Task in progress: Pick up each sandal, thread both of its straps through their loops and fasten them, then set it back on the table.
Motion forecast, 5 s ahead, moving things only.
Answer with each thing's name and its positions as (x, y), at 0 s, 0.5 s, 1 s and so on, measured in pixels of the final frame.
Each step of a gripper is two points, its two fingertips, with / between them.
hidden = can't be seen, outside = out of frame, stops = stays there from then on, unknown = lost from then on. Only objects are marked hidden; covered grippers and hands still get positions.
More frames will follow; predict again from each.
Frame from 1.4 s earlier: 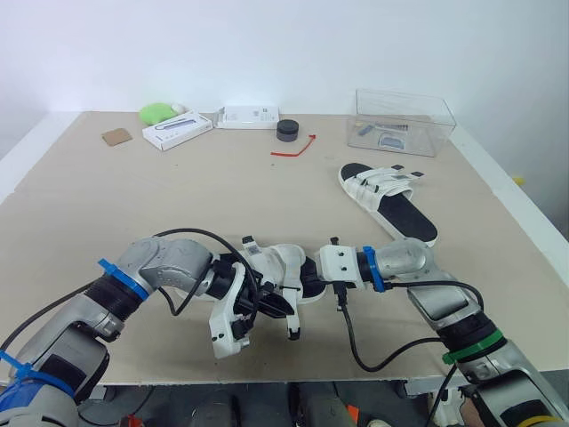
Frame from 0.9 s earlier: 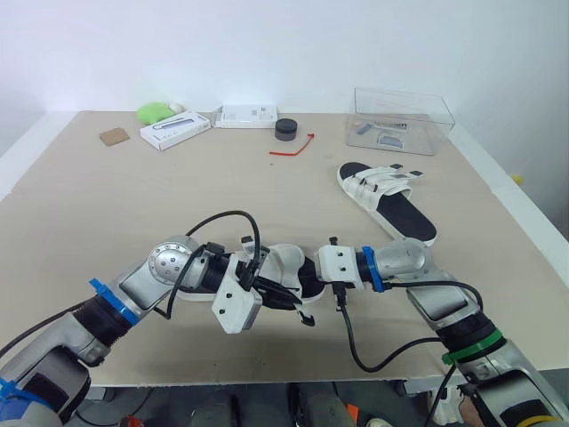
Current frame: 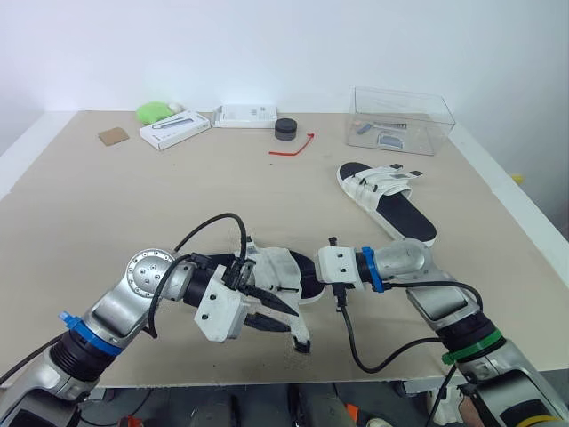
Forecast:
left gripper: (299, 315)/(291, 329) (297, 308)/(270, 359) (292, 313)/(263, 342) (302, 321)/(281, 338) (296, 310)/(293, 315) (299, 248)/(299, 252) (284, 236)/(283, 239) (281, 239)/(280, 243) (263, 242)/(268, 252) (269, 239)/(268, 253) (274, 236)/(269, 255)
right gripper: (300, 279)/(302, 286) (300, 279)/(302, 286) (300, 279)/(302, 286) (301, 280)/(302, 287) (301, 280)/(303, 287) (301, 280)/(303, 287) (301, 280)/(303, 287) (300, 279)/(302, 286) (300, 279)/(302, 286) (323, 261)/(321, 278) (346, 242)/(340, 270)

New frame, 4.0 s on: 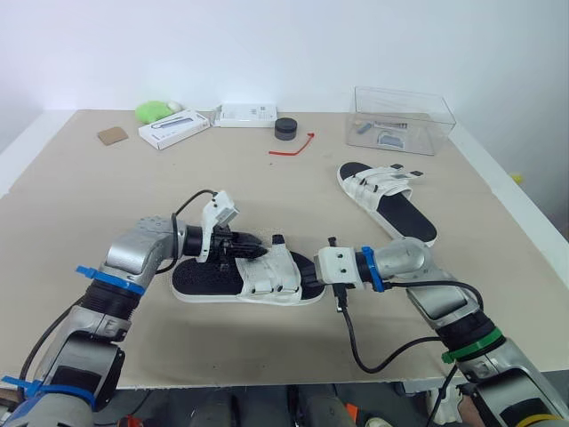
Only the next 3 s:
white sandal with black insole: (251, 276) (254, 276) (256, 277) (259, 276) (252, 266) (212, 239) (171, 213)
left gripper: (263, 242)/(268, 252) (269, 239)/(268, 253) (274, 236)/(269, 255) (279, 236)/(270, 256) (271, 238)/(264, 249) (223, 212)/(219, 222) (175, 186)/(174, 196)
right gripper: (300, 279)/(302, 286) (323, 261)/(321, 278) (346, 242)/(340, 270) (364, 229)/(354, 265) (360, 232)/(349, 268) (345, 219)/(332, 254) (329, 207)/(315, 241)

